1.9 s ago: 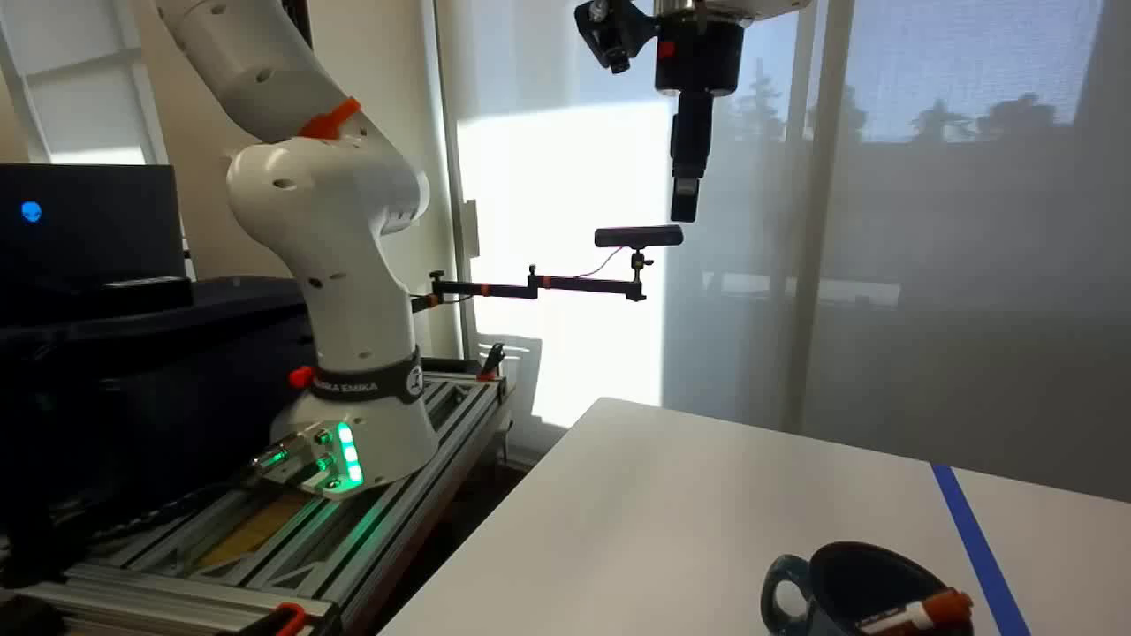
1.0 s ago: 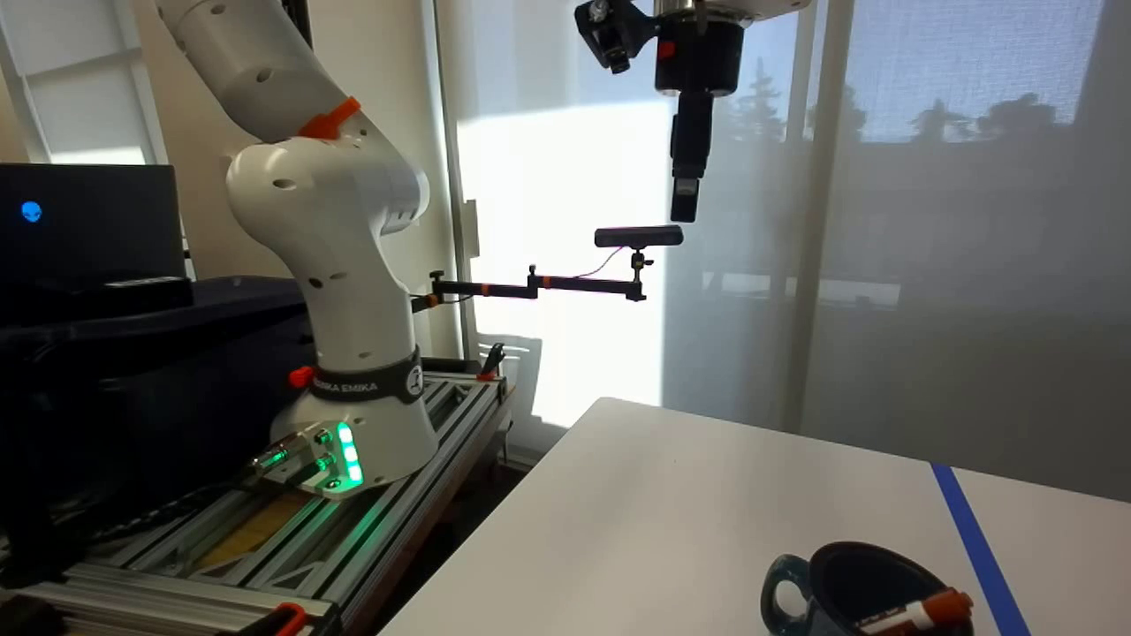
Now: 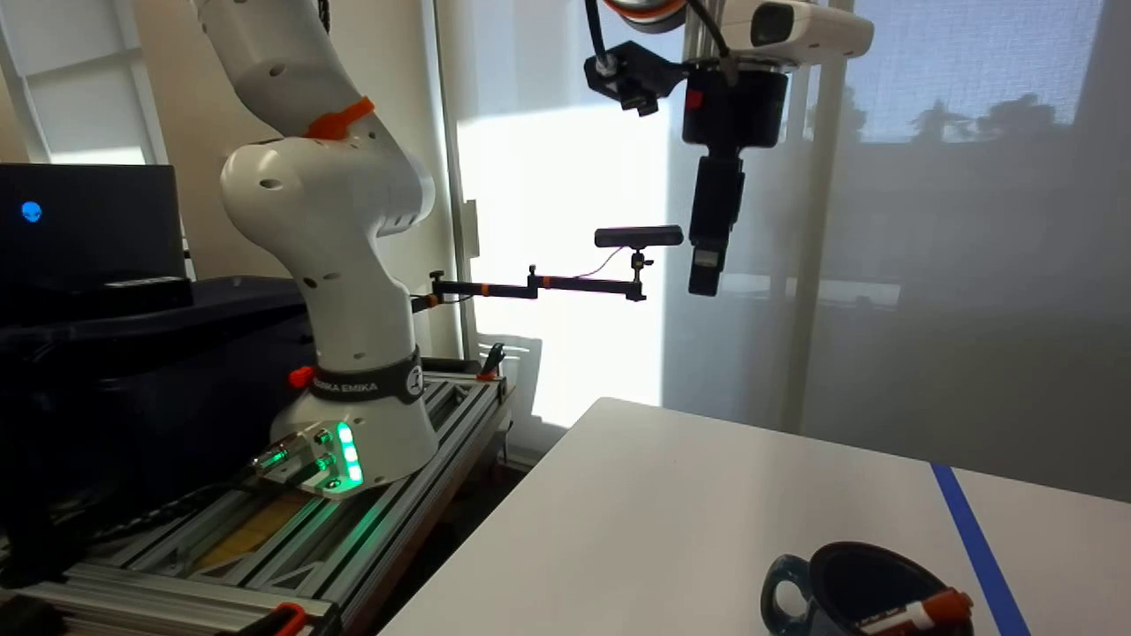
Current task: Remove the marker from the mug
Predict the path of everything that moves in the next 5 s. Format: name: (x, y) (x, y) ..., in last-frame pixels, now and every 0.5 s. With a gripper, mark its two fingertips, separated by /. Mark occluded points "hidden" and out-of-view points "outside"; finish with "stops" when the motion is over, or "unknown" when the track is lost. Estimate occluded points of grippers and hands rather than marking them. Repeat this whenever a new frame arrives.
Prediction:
gripper: (702, 294)/(709, 273) (738, 397)/(745, 368) (767, 438)/(774, 410) (840, 488)/(827, 444) (919, 545)/(869, 483) (896, 557)/(871, 522) (887, 574)/(865, 532) (881, 599)/(865, 564) (905, 626)/(887, 590) (933, 628)/(911, 590) (939, 617)/(916, 582)

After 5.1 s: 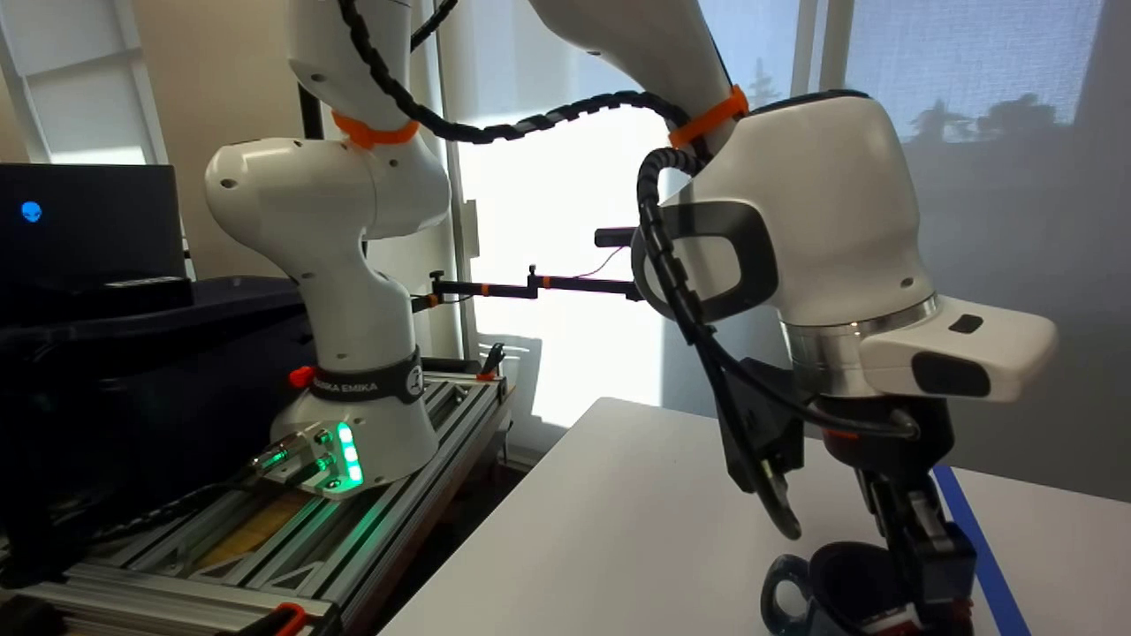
red-capped marker: (905, 617) (905, 617) (899, 609) (884, 589) (852, 583) (776, 581) (733, 590) hidden hidden hidden hidden
dark blue mug: (862, 601) (862, 601) (857, 600) (843, 597) (802, 599) (790, 602) (790, 602) (790, 602) (790, 602) (800, 602) (811, 602)
gripper: (937, 621)/(914, 584) (923, 634)/(901, 596) outside/(908, 623) (906, 610)/(894, 591) (875, 595)/(868, 575) (782, 594)/(783, 574) (711, 625)/(720, 605) outside outside outside outside

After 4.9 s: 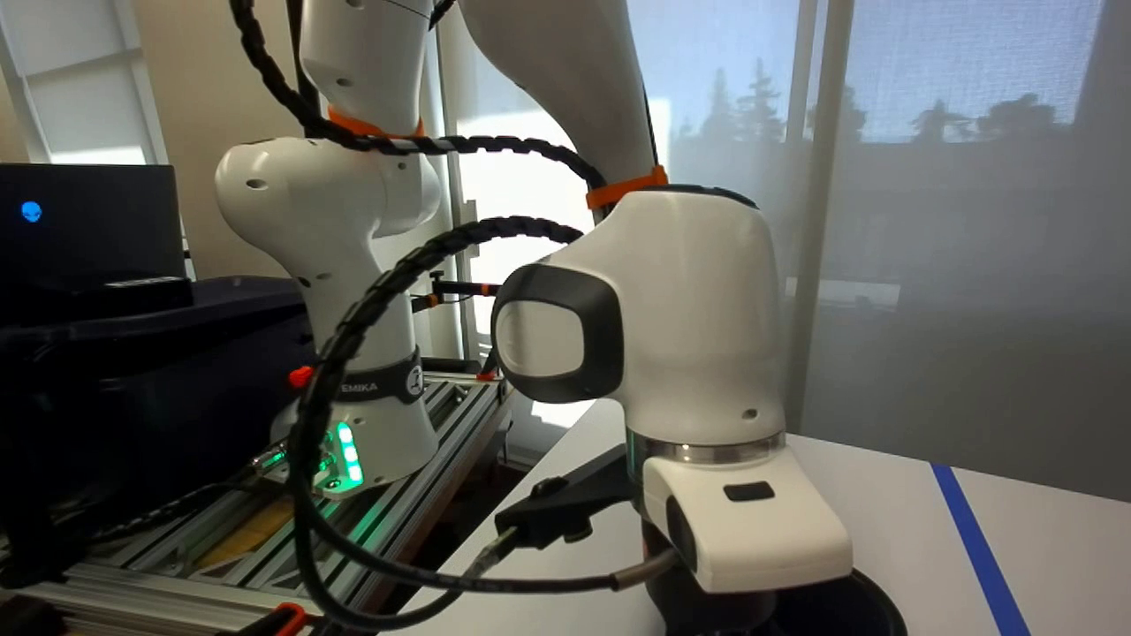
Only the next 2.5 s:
gripper: outside outside outside/(790, 621) (892, 543)/(873, 481) (842, 462)/(853, 412) (839, 463)/(852, 412)

